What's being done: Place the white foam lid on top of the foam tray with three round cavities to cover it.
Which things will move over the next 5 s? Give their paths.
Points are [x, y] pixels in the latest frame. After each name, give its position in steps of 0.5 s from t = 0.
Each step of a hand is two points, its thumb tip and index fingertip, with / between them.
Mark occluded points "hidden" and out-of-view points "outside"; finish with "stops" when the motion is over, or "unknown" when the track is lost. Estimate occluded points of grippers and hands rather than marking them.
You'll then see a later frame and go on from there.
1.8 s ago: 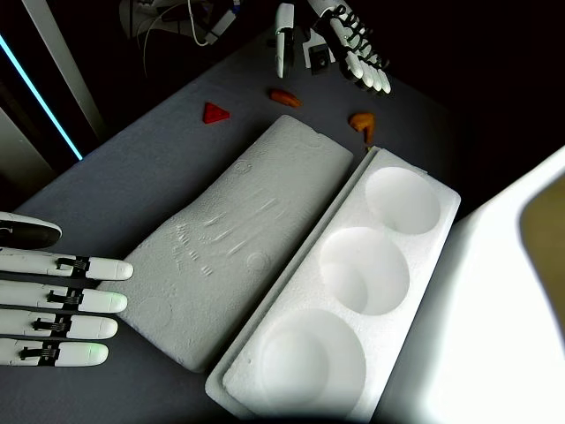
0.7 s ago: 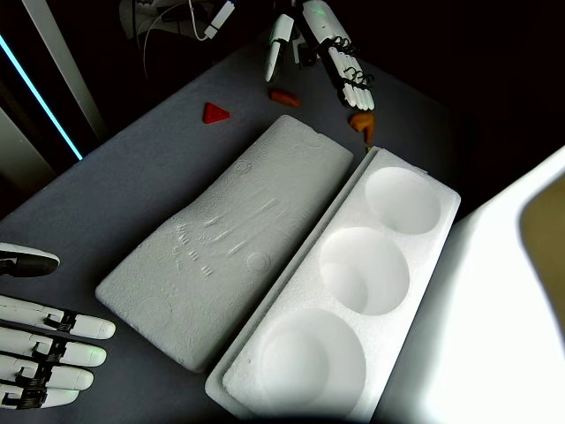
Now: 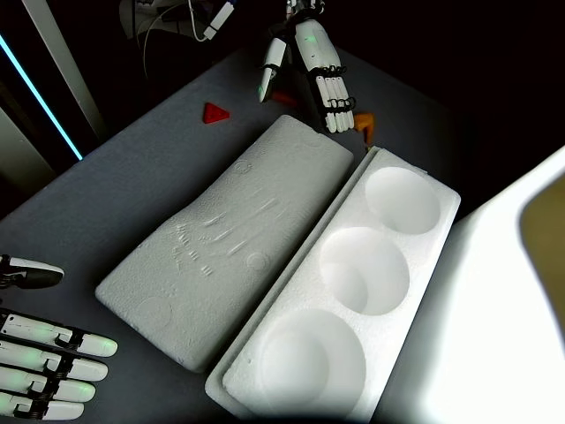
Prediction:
white foam lid: [228, 242] [228, 242] [228, 242] [231, 240] [217, 234] [204, 228] [190, 223] [212, 223] [270, 245] [320, 264] [341, 277]
left robot hand: [63, 275]/[117, 347] [88, 275]/[140, 348] [94, 286]/[147, 358] [115, 278]/[167, 352] [94, 270]/[144, 348] [74, 262]/[122, 344] [53, 254]/[100, 339] [56, 250]/[103, 362] [108, 283]/[169, 419] [164, 317]/[228, 422] [195, 335]/[246, 422]
right robot hand: [261, 101]/[333, 132] [267, 110]/[334, 138] [265, 111]/[335, 140] [263, 120]/[333, 147] [258, 108]/[328, 133] [253, 96]/[322, 120] [248, 84]/[317, 107] [272, 57]/[353, 65] [312, 72]/[397, 65] [343, 91]/[437, 81] [356, 111]/[447, 103]

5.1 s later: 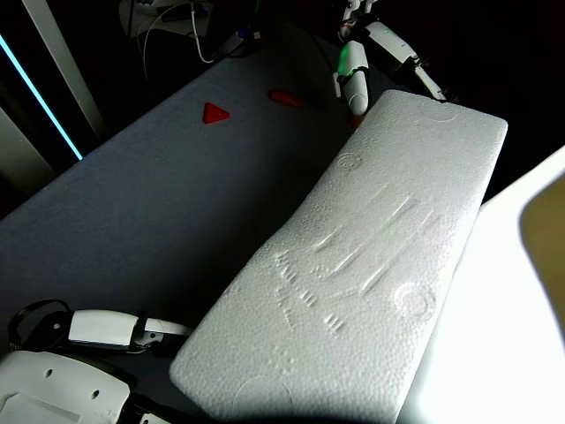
white foam lid: [345, 280] [355, 285] [359, 288] stops
left robot hand: [201, 338]/[250, 422] [215, 346]/[264, 422] [217, 346]/[266, 422] [218, 347]/[267, 422] [219, 349]/[269, 422] [220, 352]/[270, 422] [221, 355]/[272, 422] [218, 353]/[268, 422] stops
right robot hand: [358, 115]/[448, 108] [360, 128]/[446, 124] [358, 135]/[445, 127] [357, 134]/[446, 126] [357, 131]/[448, 121] [356, 133]/[446, 123] [354, 135]/[442, 127] [351, 135]/[439, 127] [351, 134]/[440, 125] [349, 135]/[439, 125] [354, 137]/[441, 128]

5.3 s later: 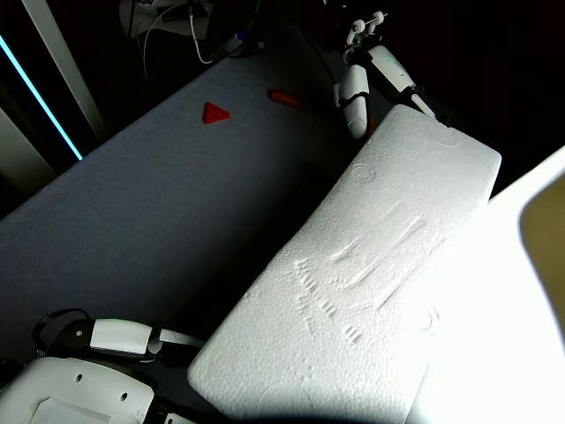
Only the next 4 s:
left robot hand: [215, 349]/[267, 422] [212, 347]/[262, 422] [188, 354]/[243, 422] [169, 357]/[224, 422] [162, 349]/[220, 422] [158, 337]/[222, 422] [133, 314]/[197, 392] [107, 291]/[172, 361] [82, 269]/[147, 329]
right robot hand: [358, 138]/[442, 129] [353, 137]/[439, 128] [348, 137]/[430, 127] [347, 130]/[426, 119] [345, 122]/[428, 115] [339, 117]/[428, 115] [323, 107]/[413, 110] [307, 97]/[397, 105] [290, 87]/[381, 100]

